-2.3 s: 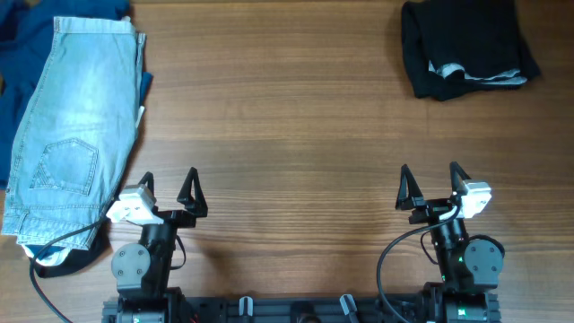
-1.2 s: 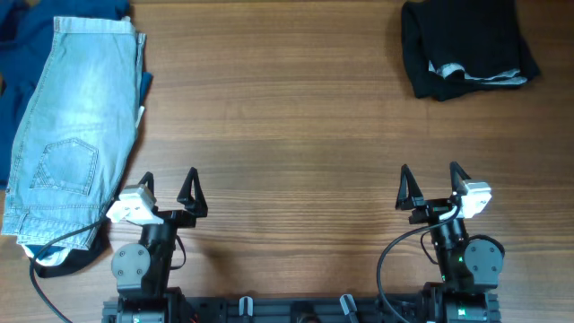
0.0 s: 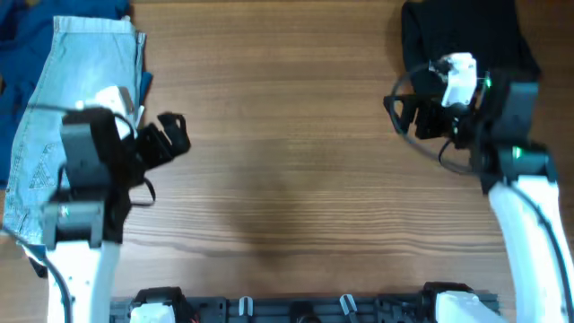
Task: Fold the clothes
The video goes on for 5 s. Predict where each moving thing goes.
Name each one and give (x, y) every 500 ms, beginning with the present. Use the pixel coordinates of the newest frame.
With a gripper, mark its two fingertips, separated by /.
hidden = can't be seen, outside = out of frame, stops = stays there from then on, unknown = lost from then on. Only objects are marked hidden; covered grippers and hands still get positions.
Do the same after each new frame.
light blue denim shorts: (77, 133) (77, 133) (77, 133) (87, 128) (135, 111) (182, 121) (228, 131) (268, 139) (296, 147) (296, 147) (336, 153)
robot's left gripper: (138, 137)/(182, 120) (46, 115)/(85, 88) (8, 165)/(37, 144) (11, 141)/(12, 141) (283, 100)/(283, 100) (262, 98)/(302, 97) (175, 128)/(218, 113) (178, 130)/(219, 116) (178, 125)/(221, 115) (167, 138)/(206, 125) (167, 140)/(206, 127)
robot's right gripper: (385, 100)/(424, 97) (377, 100)/(412, 103) (378, 110)/(414, 115) (378, 109)/(414, 113) (417, 97)/(449, 109) (428, 87)/(461, 96) (326, 173)/(360, 175) (352, 204)/(352, 204) (420, 106)/(456, 119) (339, 185)/(371, 189) (434, 152)/(453, 177)

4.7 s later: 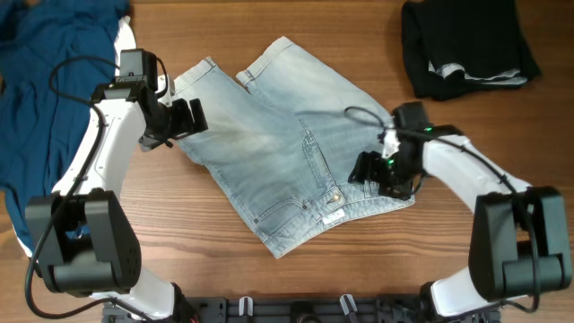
light blue denim shorts: (296, 147) (363, 157) (363, 157) (348, 157) (328, 158) (309, 158) (290, 156) (270, 155) (264, 154) (288, 154) (292, 151)
robot's left gripper: (167, 138)/(206, 125) (172, 139)/(211, 127) (228, 150)/(233, 150) (168, 145)/(178, 145) (192, 122)/(232, 116) (225, 76)/(261, 77) (244, 102)/(261, 106) (203, 68)/(203, 68) (160, 103)/(161, 103) (177, 112)/(177, 112) (122, 115)/(169, 101)
robot's right gripper: (351, 182)/(380, 193) (462, 110)/(490, 134) (386, 95)/(420, 104) (386, 92)/(420, 101) (349, 113)/(385, 117) (371, 109)/(409, 116) (371, 105)/(410, 112) (371, 105)/(409, 112) (334, 131)/(351, 132) (372, 99)/(389, 104) (394, 73)/(437, 82)

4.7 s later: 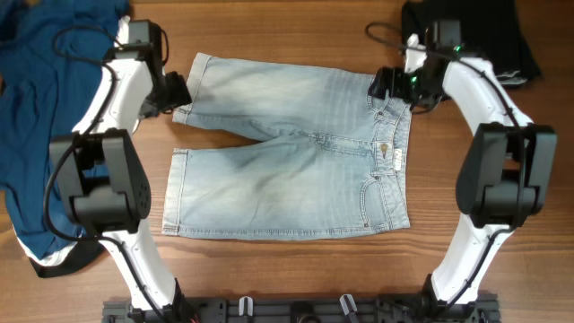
light blue denim shorts: (292, 151) (292, 151) (292, 151) (292, 150) (293, 150) (301, 149) (309, 147) (294, 135) (280, 126) (308, 126) (327, 126)
robot's left gripper: (155, 111)/(184, 102) (112, 138)/(158, 108) (178, 249)/(192, 212) (190, 222)/(193, 212) (193, 220)/(193, 219) (196, 242)/(196, 241) (173, 205)/(173, 204) (208, 129)/(208, 129) (134, 143)/(135, 143) (200, 116)/(200, 116) (216, 88)/(242, 58)
robot's right gripper: (371, 92)/(403, 98) (404, 109)/(449, 122) (405, 195)/(433, 222) (397, 202)/(423, 225) (380, 210)/(403, 230) (384, 215)/(385, 215) (416, 193)/(418, 194) (403, 197)/(405, 199) (396, 169)/(398, 170) (403, 209)/(405, 211) (423, 101)/(445, 122)

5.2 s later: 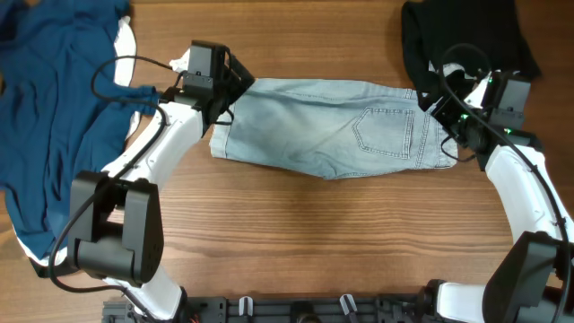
light blue denim shorts: (330, 127) (330, 127) (289, 132) (289, 134) (293, 135) (305, 134) (294, 132) (248, 128) (300, 128) (330, 129) (312, 126)
robot's left gripper: (216, 102)/(245, 74) (162, 125)/(197, 101) (140, 138)/(175, 112) (184, 121)/(200, 118) (186, 128)/(186, 128) (185, 129)/(185, 129) (217, 136)/(217, 136) (228, 134)/(228, 134) (213, 117)/(218, 116) (233, 118)/(234, 118) (239, 134)/(239, 134)
robot's right gripper: (419, 93)/(446, 118) (358, 124)/(393, 132) (308, 142)/(345, 134) (386, 122)/(423, 137) (382, 140)/(413, 156) (383, 143)/(383, 143) (399, 96)/(400, 96) (269, 101)/(271, 101) (372, 93)/(373, 93) (417, 95)/(418, 95) (384, 88)/(385, 88)

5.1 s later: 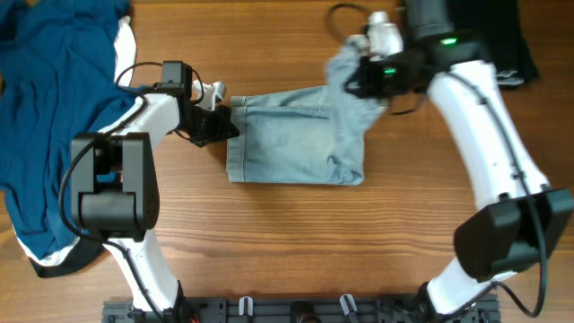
light blue denim shorts: (307, 126) (282, 141) (278, 140) (277, 139) (277, 139) (281, 144) (314, 148) (329, 149) (329, 147) (334, 140) (350, 132)
robot's left gripper: (239, 134)/(239, 134) (232, 145)/(236, 143) (190, 131)/(197, 127) (199, 131)/(232, 118) (206, 154)/(244, 145) (167, 148)/(201, 127) (167, 137)/(200, 116) (167, 133)/(197, 108) (136, 142)/(163, 111) (133, 143)/(159, 112) (131, 145)/(158, 114)
robot's right gripper: (342, 88)/(343, 88) (251, 131)/(282, 126) (238, 128)/(266, 123) (300, 96)/(335, 97) (320, 93)/(357, 96) (299, 171)/(323, 168) (351, 139)/(384, 141) (286, 165)/(322, 147) (274, 191)/(307, 164) (279, 179)/(305, 156) (308, 149)/(309, 148)

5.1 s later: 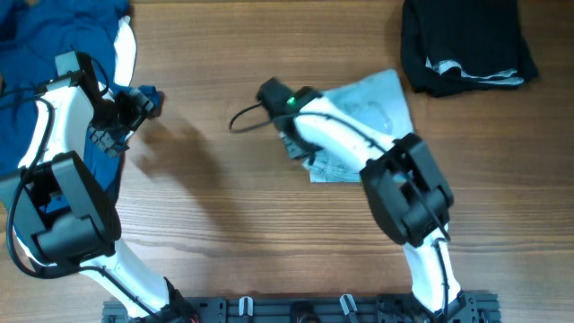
light blue denim shorts: (353, 130) (341, 92) (349, 99) (345, 112) (342, 117) (342, 117) (343, 116) (343, 113) (354, 102) (365, 90) (373, 81)
robot's right gripper: (313, 147)/(315, 146) (383, 47)/(386, 46) (364, 62)/(367, 61) (325, 106)/(328, 105) (289, 132)/(325, 117) (283, 157)/(317, 139) (290, 155)/(318, 140) (305, 138)/(310, 136) (356, 79)/(363, 77) (416, 23)/(425, 21) (366, 56)/(402, 43)

